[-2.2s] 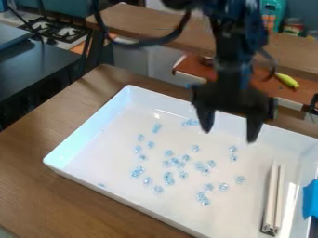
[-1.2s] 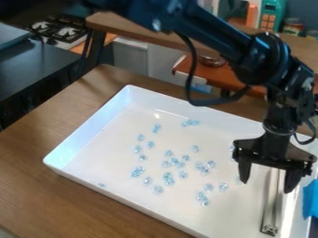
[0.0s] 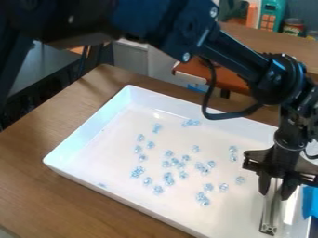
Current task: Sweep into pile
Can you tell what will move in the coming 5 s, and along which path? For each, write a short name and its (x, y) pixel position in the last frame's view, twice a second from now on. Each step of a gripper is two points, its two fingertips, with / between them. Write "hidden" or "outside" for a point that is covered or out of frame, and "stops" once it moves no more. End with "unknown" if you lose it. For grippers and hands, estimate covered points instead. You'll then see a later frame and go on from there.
silver metal bar: (272, 199) (241, 188) (215, 178) (187, 164) (154, 156) (123, 152) (157, 148) (221, 151) (260, 155) (248, 152) (236, 151)
blue crystal beads: (180, 163) (179, 163) (175, 161) (166, 157) (145, 152) (125, 148) (122, 146) stops
black robot gripper: (263, 195)/(284, 200) (232, 183)/(251, 189) (208, 174)/(226, 180) (180, 159)/(197, 165) (148, 149)/(162, 157) (117, 145)/(131, 154) (151, 142)/(167, 149) (213, 145)/(231, 150) (251, 150)/(271, 154) (239, 149)/(258, 152) (227, 149)/(244, 152)

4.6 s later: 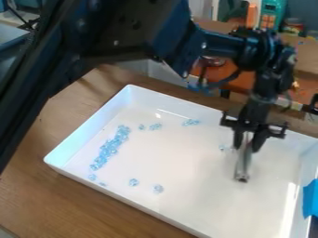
silver metal bar: (245, 152) (232, 149) (211, 140) (176, 126) (150, 121) (140, 129) (128, 141) (121, 152) (158, 152) (194, 176) (180, 181)
blue crystal beads: (122, 146) (123, 145) (126, 141) (123, 139) (120, 140) (113, 146) (106, 160) (100, 168) (99, 170) stops
white plastic tray: (194, 166) (195, 165) (198, 162) (198, 162) (197, 163) (193, 167) (186, 174) (183, 178) stops
black robot gripper: (237, 149)/(255, 152) (223, 147)/(240, 150) (203, 138)/(219, 140) (169, 125)/(184, 126) (142, 120)/(156, 119) (130, 129)/(144, 125) (119, 141)/(133, 137) (113, 151)/(129, 149) (148, 151)/(166, 151) (185, 171)/(204, 174) (171, 174)/(190, 179)

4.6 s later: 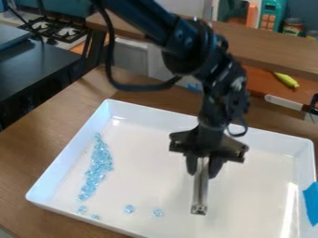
silver metal bar: (202, 180) (175, 181) (147, 181) (120, 181) (93, 181) (106, 178) (122, 180) (103, 189) (92, 182) (108, 176) (171, 179)
blue crystal beads: (99, 170) (98, 170) (97, 170) (96, 170) (84, 171) (78, 171) stops
black robot gripper: (192, 175)/(211, 178) (166, 174)/(184, 179) (140, 174)/(158, 179) (114, 173)/(131, 179) (87, 173)/(104, 180) (99, 171)/(117, 176) (115, 174)/(133, 178) (97, 181)/(115, 187) (86, 174)/(103, 180) (102, 168)/(120, 174) (163, 172)/(182, 177)

